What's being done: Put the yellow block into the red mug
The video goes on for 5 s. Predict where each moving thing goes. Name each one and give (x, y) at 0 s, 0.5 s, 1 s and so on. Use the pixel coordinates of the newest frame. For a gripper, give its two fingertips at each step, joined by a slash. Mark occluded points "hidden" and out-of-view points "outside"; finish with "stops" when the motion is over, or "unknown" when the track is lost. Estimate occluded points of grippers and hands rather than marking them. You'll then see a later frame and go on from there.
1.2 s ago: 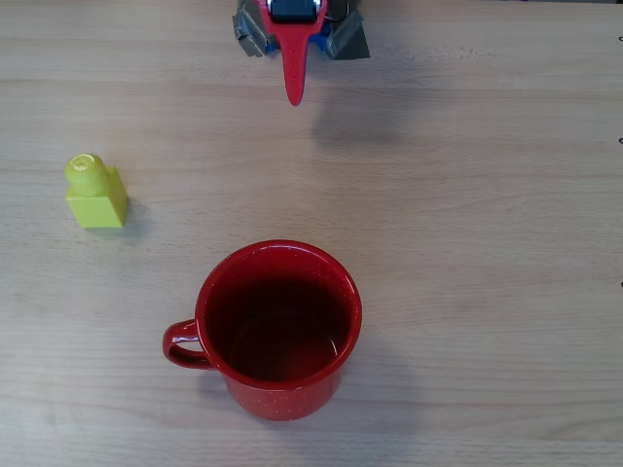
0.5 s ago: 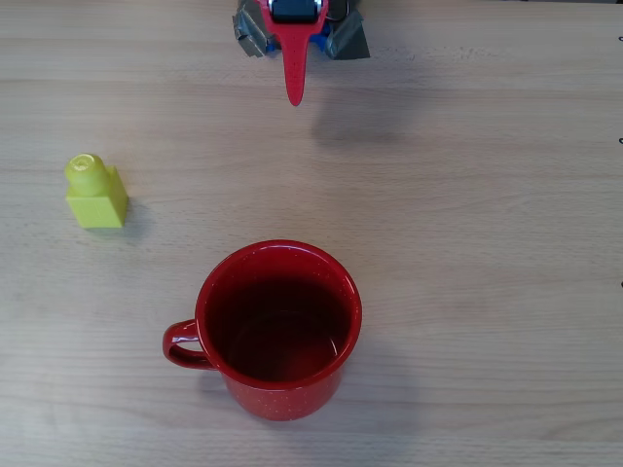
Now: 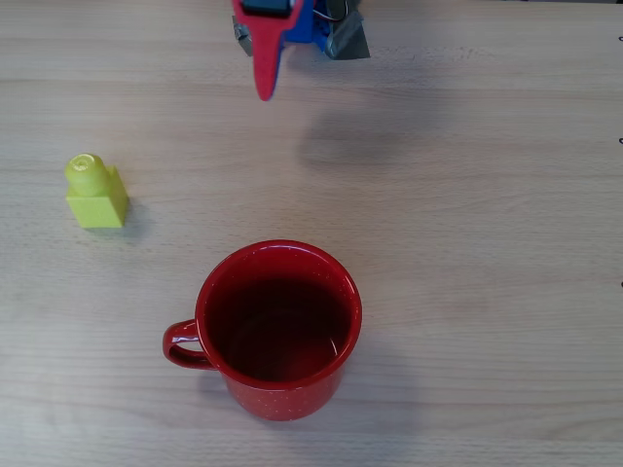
yellow block: (97, 192) (97, 192) (97, 192) (97, 192) (97, 192) (97, 192) (97, 191) (94, 185) (131, 152) (168, 119) (205, 86)
red and blue gripper: (265, 99)/(268, 97) (192, 97)/(198, 95) (119, 95)/(127, 93) (77, 119)/(99, 92) (64, 163)/(100, 100) (75, 212)/(105, 139) (81, 236)/(107, 166) (101, 218)/(109, 177) (136, 187)/(148, 150) (171, 156)/(186, 122) (205, 125)/(225, 94)

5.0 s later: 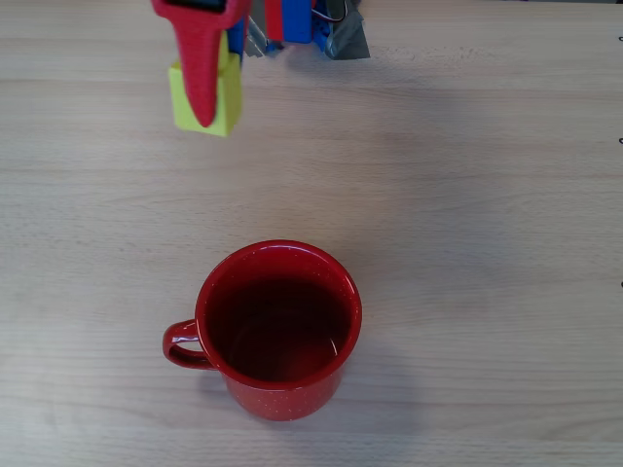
yellow block: (205, 86) (243, 177) (267, 259) (271, 290) (276, 306) (279, 329) (283, 352) stops
red and blue gripper: (205, 125)/(225, 94) (246, 218)/(263, 180) (271, 301)/(286, 258) (276, 334)/(289, 289) (275, 317)/(286, 282) (269, 285)/(278, 265) (263, 254)/(270, 248) (266, 163)/(272, 163) (285, 81)/(289, 83) (298, 92)/(299, 94) (303, 113)/(305, 114)

